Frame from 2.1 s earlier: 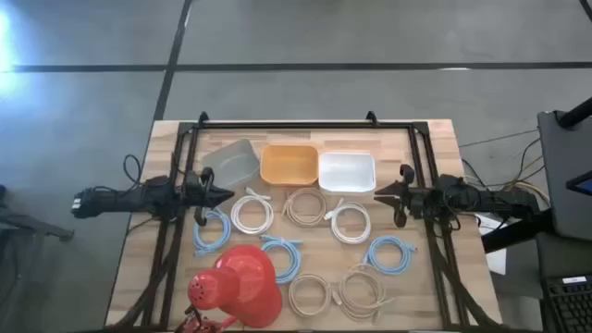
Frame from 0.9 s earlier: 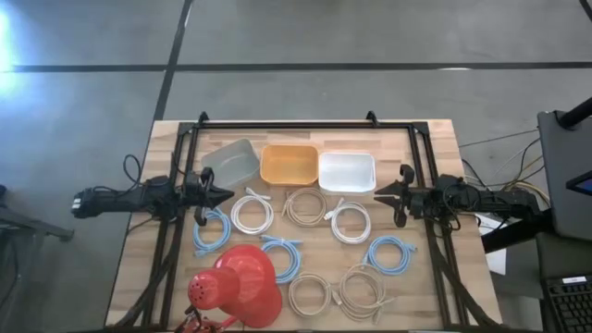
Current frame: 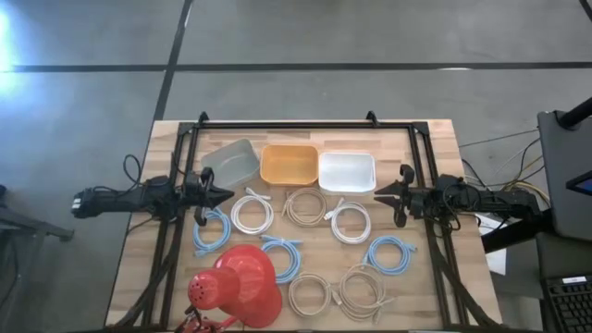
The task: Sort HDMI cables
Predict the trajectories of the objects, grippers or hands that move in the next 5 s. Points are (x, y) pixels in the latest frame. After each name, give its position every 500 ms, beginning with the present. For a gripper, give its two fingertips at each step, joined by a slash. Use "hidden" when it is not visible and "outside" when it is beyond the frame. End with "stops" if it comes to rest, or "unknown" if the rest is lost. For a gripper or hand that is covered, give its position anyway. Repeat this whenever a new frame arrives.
robot's left gripper: (234, 194)/(234, 194) (234, 195)/(234, 195) (234, 194)/(234, 194) (234, 194)/(234, 194) (234, 194)/(234, 194) (234, 193)/(234, 193) (233, 188)/(233, 188) (229, 179)/(230, 187) (231, 178)/(233, 186) (234, 196)/(235, 204) (226, 207)/(227, 215)
robot's right gripper: (374, 198)/(374, 194) (374, 198)/(374, 195) (374, 198)/(374, 194) (374, 198)/(374, 194) (374, 198)/(374, 195) (374, 198)/(374, 194) (374, 198)/(374, 195) (374, 197)/(374, 194) (385, 172)/(386, 170) (380, 186)/(380, 179) (377, 186)/(377, 176)

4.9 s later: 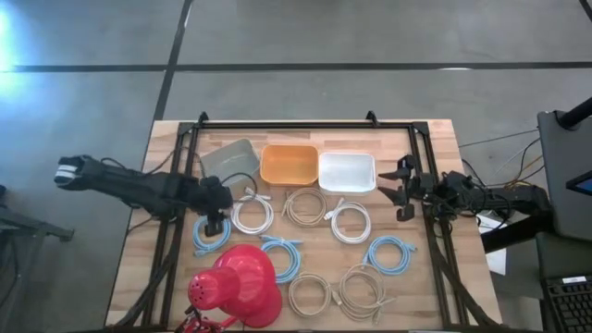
light blue coiled cable: (212, 231) (212, 231) (213, 232) (213, 233) (214, 234) (214, 235) (211, 235) (225, 188) (228, 154) (230, 157) (233, 159)
robot's left gripper: (229, 208)/(229, 216) (223, 210)/(223, 218) (222, 211)/(222, 219) (210, 215)/(213, 222) (207, 220)/(212, 226) (211, 220)/(211, 220) (203, 218)/(203, 219) (215, 180)/(215, 180) (214, 143)/(214, 143) (214, 143)/(215, 143) (216, 148)/(220, 150)

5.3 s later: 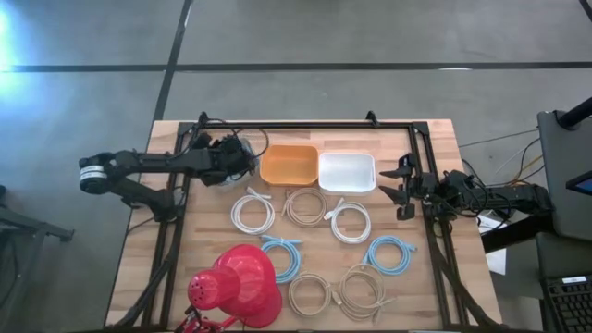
light blue coiled cable: (279, 259) (279, 259) (279, 259) (279, 259) (279, 258) (273, 230) (264, 196) (241, 164) (236, 158) stops
robot's left gripper: (226, 141)/(231, 144) (263, 166)/(266, 171) (280, 216)/(280, 223) (283, 233)/(283, 244) (279, 239)/(279, 248) (285, 238)/(285, 241) (263, 185)/(265, 188) (221, 146)/(224, 148) (213, 151)/(217, 153) (212, 145)/(220, 151) (229, 142)/(237, 150)
robot's right gripper: (378, 185)/(379, 174) (375, 187)/(375, 176) (369, 189)/(369, 178) (349, 189)/(350, 180) (333, 193)/(334, 184) (329, 193)/(330, 183) (329, 193)/(330, 184) (329, 193)/(330, 184) (329, 193)/(330, 184) (329, 193)/(330, 184) (330, 207)/(329, 198)

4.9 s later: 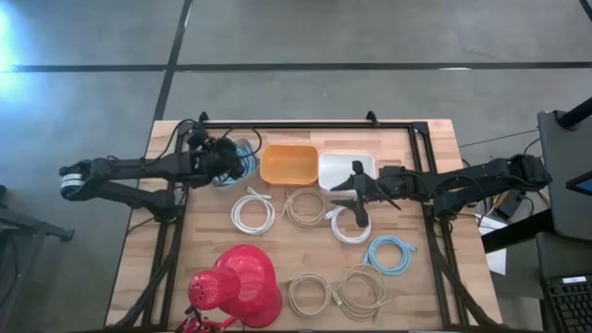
light blue coiled cable: (389, 255) (389, 255) (390, 256) (389, 257) (371, 244) (332, 218) (295, 210) (288, 201) stops
robot's left gripper: (224, 139)/(232, 146) (236, 152)/(243, 161) (237, 159)/(244, 168) (238, 159)/(245, 168) (239, 159)/(245, 168) (257, 169)/(262, 178) (269, 176)/(273, 184) (274, 187)/(278, 195) (278, 191)/(280, 198) (278, 193)/(279, 195) (274, 187)/(278, 198)
robot's right gripper: (330, 202)/(330, 192) (353, 230)/(353, 221) (386, 242)/(388, 234) (387, 245)/(388, 238) (378, 240)/(378, 240) (346, 190)/(346, 189) (300, 196)/(300, 195) (285, 189)/(285, 188) stops

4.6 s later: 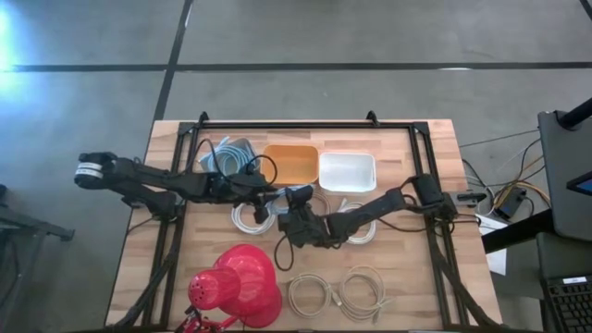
light blue coiled cable: (289, 199) (285, 201) (282, 201) (279, 200) (261, 181) (235, 163) (233, 163) (232, 162) stops
robot's left gripper: (277, 190)/(279, 195) (274, 190)/(278, 201) (274, 192)/(277, 203) (275, 196)/(276, 200) (263, 182)/(264, 184) (230, 163)/(231, 165) (232, 166)/(234, 167) (226, 165)/(231, 169) (211, 148)/(219, 156) (239, 163)/(244, 172) (255, 195)/(256, 205)
robot's right gripper: (285, 188)/(285, 188) (284, 189)/(284, 189) (283, 189)/(283, 189) (282, 190)/(283, 187) (283, 193)/(286, 187) (314, 190)/(318, 183) (331, 191)/(334, 184) (335, 203)/(337, 196) stops

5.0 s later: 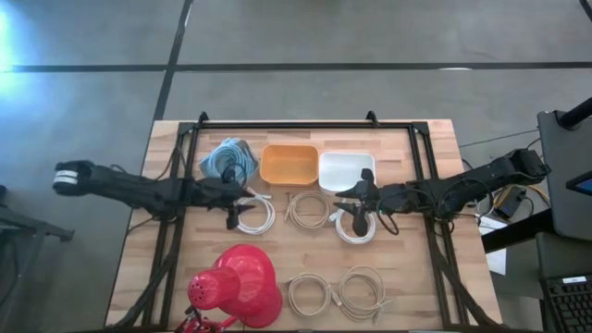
white coiled cable: (253, 213) (253, 213) (256, 213) (264, 211) (278, 196) (288, 172) (290, 164) stops
robot's left gripper: (255, 195)/(256, 205) (264, 193)/(265, 203) (260, 193)/(260, 203) (265, 201)/(265, 202) (272, 174)/(273, 175) (284, 148)/(284, 148) (281, 145)/(282, 146) (283, 139)/(286, 145) (281, 139)/(286, 147) (288, 149)/(294, 159) (287, 150)/(292, 160)
robot's right gripper: (334, 202)/(335, 196) (333, 202)/(335, 196) (334, 202)/(335, 196) (333, 204)/(335, 197) (333, 204)/(335, 198) (333, 204)/(334, 197) (333, 204)/(335, 197) (334, 205)/(336, 198) (347, 219)/(348, 214) (351, 224)/(352, 219) (343, 239)/(345, 233)

